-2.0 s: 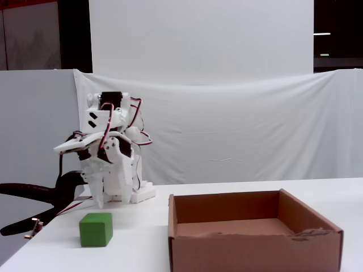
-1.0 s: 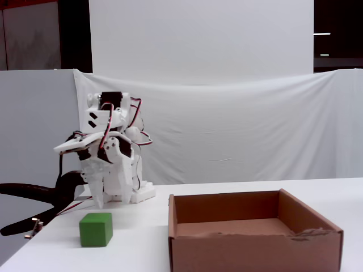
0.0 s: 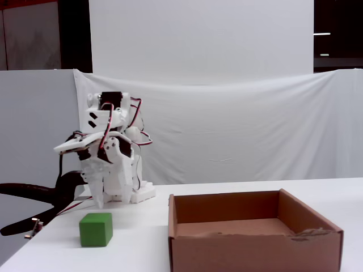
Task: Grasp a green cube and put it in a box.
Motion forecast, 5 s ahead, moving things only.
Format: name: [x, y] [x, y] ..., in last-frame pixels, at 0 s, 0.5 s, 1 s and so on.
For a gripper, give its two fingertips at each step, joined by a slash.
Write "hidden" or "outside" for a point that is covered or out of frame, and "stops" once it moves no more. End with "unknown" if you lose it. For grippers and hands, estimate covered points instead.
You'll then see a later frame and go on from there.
green cube: [96, 230] [96, 230] [96, 230] [96, 230] [96, 230] [96, 230] [96, 230] [94, 230] [107, 208] [150, 177] [185, 176]
gripper: [97, 227]/[105, 226] [99, 227]/[107, 227] [89, 218]/[98, 218] [77, 231]/[95, 233] [65, 243]/[87, 246] [67, 250]/[90, 252] [72, 253]/[87, 254] [72, 252]/[79, 252] [85, 232]/[93, 232] [134, 195]/[143, 194] [184, 191]/[192, 189]

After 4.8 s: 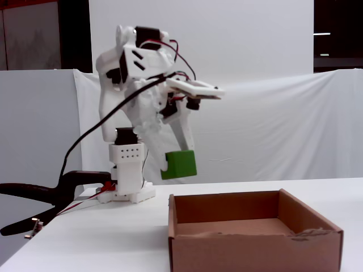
green cube: [178, 165] [196, 192] [203, 210] [204, 219] [203, 221] stops
gripper: [168, 180]/[176, 178] [192, 215]/[200, 213] [201, 229]/[208, 227] [202, 245]/[209, 243] [201, 250]/[208, 247] [194, 245]/[206, 242] [114, 191]/[127, 190] [91, 218]/[99, 218] [93, 226]/[101, 227] stops

